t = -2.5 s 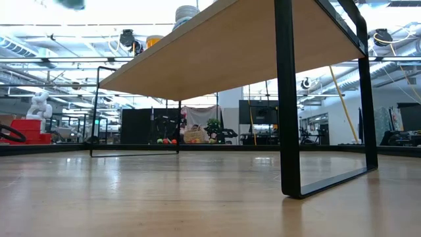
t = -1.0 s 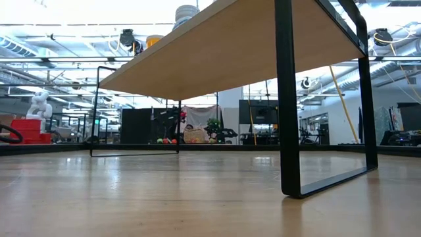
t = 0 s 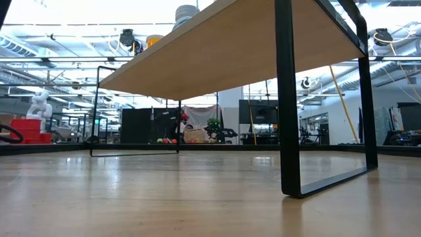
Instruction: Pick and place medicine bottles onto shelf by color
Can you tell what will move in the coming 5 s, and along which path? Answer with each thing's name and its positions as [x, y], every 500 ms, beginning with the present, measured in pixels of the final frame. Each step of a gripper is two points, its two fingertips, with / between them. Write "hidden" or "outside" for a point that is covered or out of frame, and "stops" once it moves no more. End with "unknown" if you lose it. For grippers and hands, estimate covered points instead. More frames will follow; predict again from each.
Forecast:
robot's right gripper: outside outside outside outside outside outside outside outside outside/[248, 7] outside/[255, 13] [264, 8]/[259, 26]

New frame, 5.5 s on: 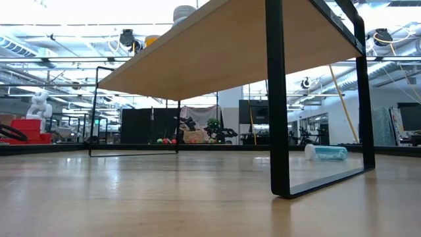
robot's right gripper: [267, 8]/[263, 19] outside outside outside outside outside outside outside outside outside outside

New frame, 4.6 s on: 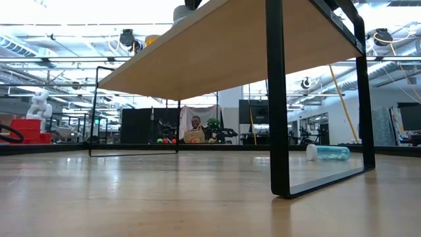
blue medicine bottle with white cap: [328, 153] [328, 153] [328, 153] [328, 153] [328, 153] [328, 153] [328, 153] [328, 153] [328, 153] [329, 153] [325, 129]
robot's right gripper: outside outside outside outside [312, 47]/[306, 54] [317, 99]/[308, 103] [317, 111]/[305, 116] [321, 131]/[307, 133] [327, 152]/[313, 152] [325, 151]/[317, 151] [323, 136]/[317, 138]

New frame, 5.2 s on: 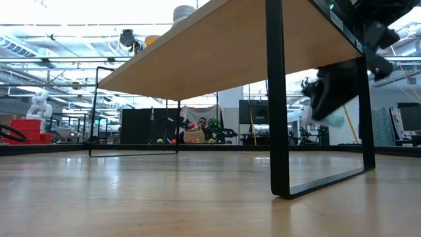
blue medicine bottle with white cap: [323, 117] [318, 66] hidden hidden hidden hidden hidden hidden hidden hidden hidden
robot's right gripper: [319, 117]/[313, 119] [310, 60]/[306, 65] outside outside outside outside outside outside outside outside outside

